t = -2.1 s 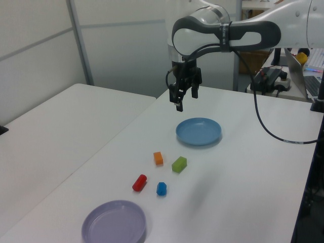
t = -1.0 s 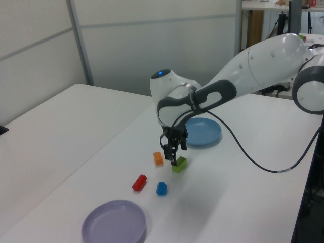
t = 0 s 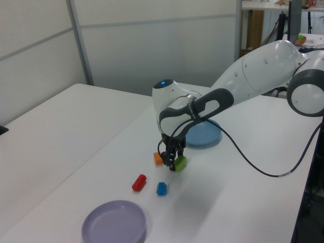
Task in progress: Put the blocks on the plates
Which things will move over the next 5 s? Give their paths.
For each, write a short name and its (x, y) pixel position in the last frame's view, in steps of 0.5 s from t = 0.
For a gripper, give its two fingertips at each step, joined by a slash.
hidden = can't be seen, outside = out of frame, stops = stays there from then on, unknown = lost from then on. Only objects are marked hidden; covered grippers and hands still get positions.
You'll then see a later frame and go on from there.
green block: (180, 164) (184, 137) (195, 132) (197, 135) stops
orange block: (158, 158) (158, 158) (158, 158) (158, 158) (158, 158) (159, 158) (161, 152) (178, 135) (191, 126) stops
gripper: (181, 160)/(174, 169) (186, 135)/(177, 143) (200, 126)/(190, 133) (198, 128)/(185, 137) (171, 143)/(152, 150) (168, 157)/(154, 159) (162, 158)/(155, 159) (183, 129)/(175, 130) (196, 129)/(189, 129) (200, 122)/(182, 124) (169, 141)/(147, 144)

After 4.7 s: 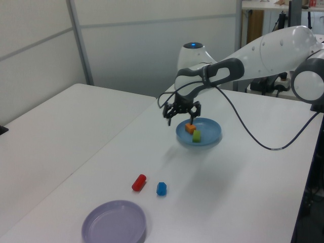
red cylinder block: (139, 183) (139, 183) (139, 183) (139, 183) (139, 184) (135, 181) (124, 180) (115, 204) (115, 224) (116, 228) (115, 228)
gripper: (190, 124)/(171, 125) (162, 152)/(142, 159) (156, 164)/(141, 177) (149, 171)/(136, 185) (142, 178)/(129, 192) (138, 181)/(129, 191) (127, 169)/(117, 179) (115, 203)/(104, 217) (119, 209)/(106, 227) (139, 181)/(128, 201) (159, 169)/(156, 187)

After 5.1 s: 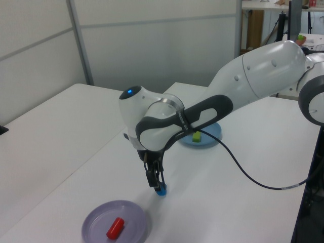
blue block: (161, 189) (161, 187) (157, 184) (157, 184) (157, 184) (157, 183) (148, 184) (133, 199) (131, 218) (132, 222) (132, 222)
gripper: (161, 172)/(159, 190) (168, 176)/(166, 190) (166, 183)/(165, 188) (164, 179)/(161, 192) (160, 180)/(152, 191) (158, 181)/(154, 187) (152, 174)/(148, 179) (130, 202)/(124, 210) (132, 210)/(125, 224) (130, 187)/(117, 207) (165, 135)/(151, 152)

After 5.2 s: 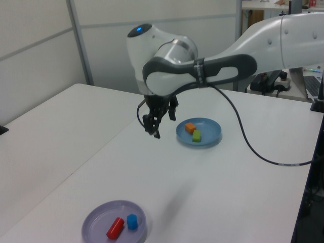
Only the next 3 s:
gripper: (173, 120)/(158, 136) (181, 102)/(165, 115) (188, 91)/(172, 102) (192, 92)/(176, 103) (196, 89)/(179, 99) stops

